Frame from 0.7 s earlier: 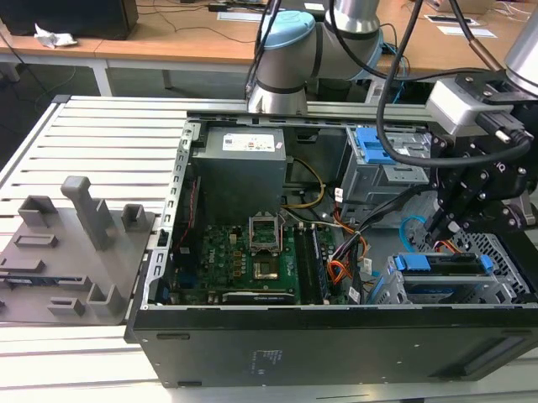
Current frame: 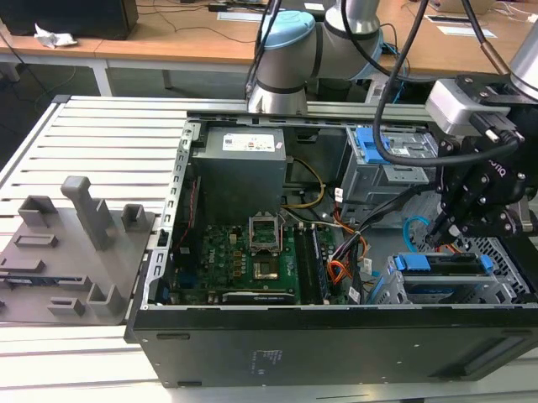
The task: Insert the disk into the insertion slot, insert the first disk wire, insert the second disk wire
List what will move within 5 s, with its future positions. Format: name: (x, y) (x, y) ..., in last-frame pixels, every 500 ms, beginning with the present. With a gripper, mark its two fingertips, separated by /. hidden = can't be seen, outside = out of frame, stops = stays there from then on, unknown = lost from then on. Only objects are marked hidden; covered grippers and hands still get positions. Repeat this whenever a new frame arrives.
gripper: (441, 232)/(444, 237) (444, 239)/(447, 243) (447, 245)/(450, 250) (449, 247)/(452, 251) (450, 250)/(453, 255) (449, 252)/(451, 257) (447, 250)/(453, 260) (448, 249)/(453, 259) (456, 238)/(462, 249) (465, 227)/(471, 237) (467, 223)/(474, 233)

